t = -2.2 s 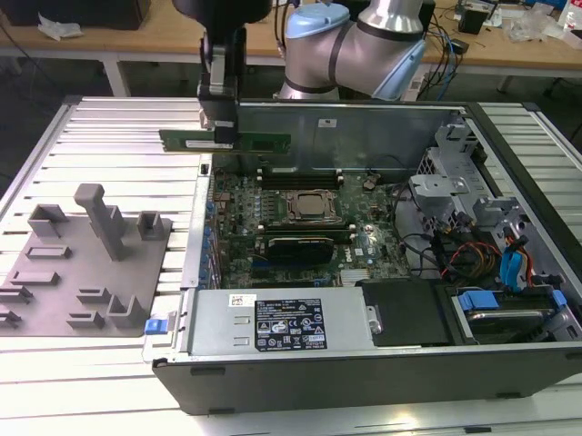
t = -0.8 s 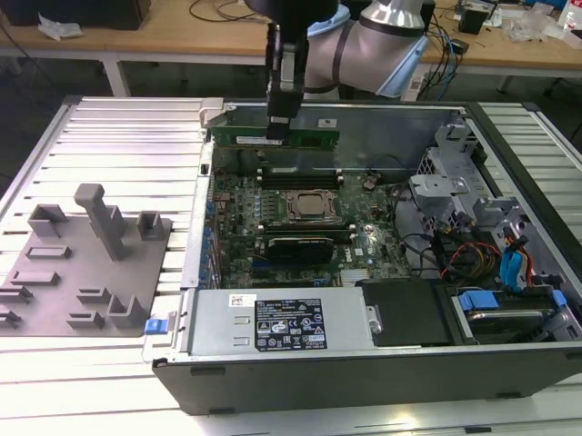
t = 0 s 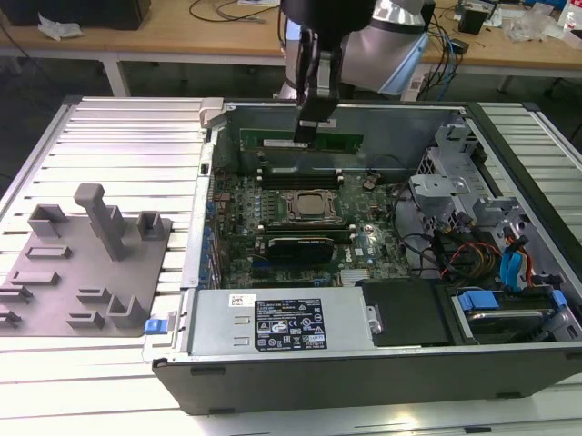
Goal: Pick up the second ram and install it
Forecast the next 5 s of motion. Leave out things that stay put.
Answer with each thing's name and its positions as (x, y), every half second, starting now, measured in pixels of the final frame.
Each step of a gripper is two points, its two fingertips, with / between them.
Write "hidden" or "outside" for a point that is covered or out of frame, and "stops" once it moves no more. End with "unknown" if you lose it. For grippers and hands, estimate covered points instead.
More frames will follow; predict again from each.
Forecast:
green RAM stick: (301, 141) (312, 148) (319, 150) (323, 154) (325, 160) (325, 165) (326, 170) (326, 175) (330, 176) (334, 176) (338, 177)
gripper: (304, 137)/(304, 139) (313, 145)/(314, 147) (321, 146)/(321, 148) (326, 150)/(326, 152) (326, 155)/(327, 157) (327, 160)/(327, 162) (327, 166)/(327, 167) (327, 171)/(328, 173) (335, 171)/(335, 173) (342, 171)/(342, 173) (344, 173)/(344, 175)

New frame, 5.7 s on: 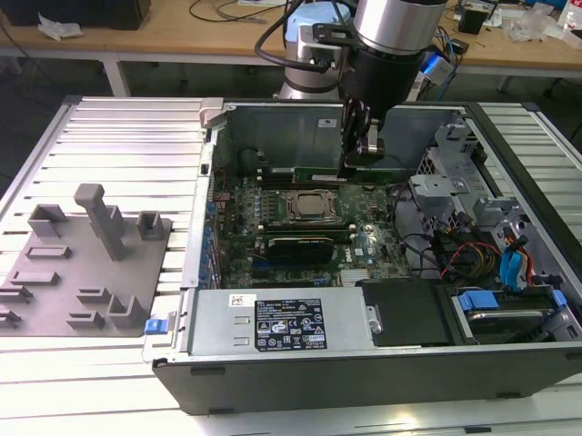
green RAM stick: (344, 177) (344, 177) (343, 178) (342, 184) (340, 190) (339, 196) (338, 199) (337, 202) (336, 205) (335, 208) (335, 212)
gripper: (344, 173)/(344, 175) (344, 173)/(344, 175) (343, 175)/(343, 176) (342, 181)/(342, 183) (340, 188)/(340, 190) (339, 193)/(339, 194) (338, 197)/(338, 198) (337, 200)/(338, 201) (337, 202)/(337, 204) (336, 206)/(336, 207) (335, 209)/(336, 210)

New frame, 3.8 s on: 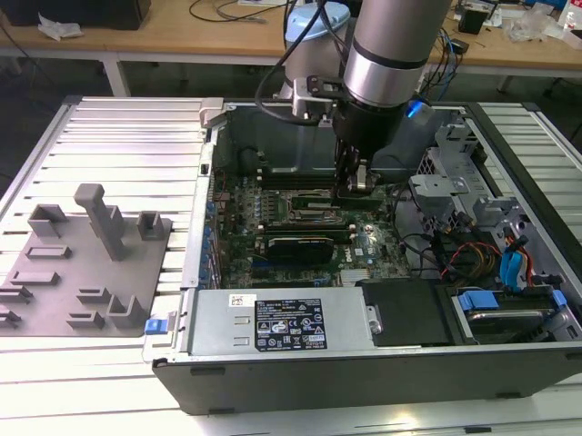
green RAM stick: (336, 203) (336, 206) (335, 210) (335, 214) (334, 217) (328, 218) (319, 219) (315, 220) (311, 222) stops
gripper: (337, 201)/(337, 203) (336, 204)/(337, 206) (336, 208)/(336, 209) (335, 211)/(335, 212) (335, 213)/(335, 214) (332, 215)/(332, 217) (320, 217)/(320, 218) (311, 219)/(311, 220) stops

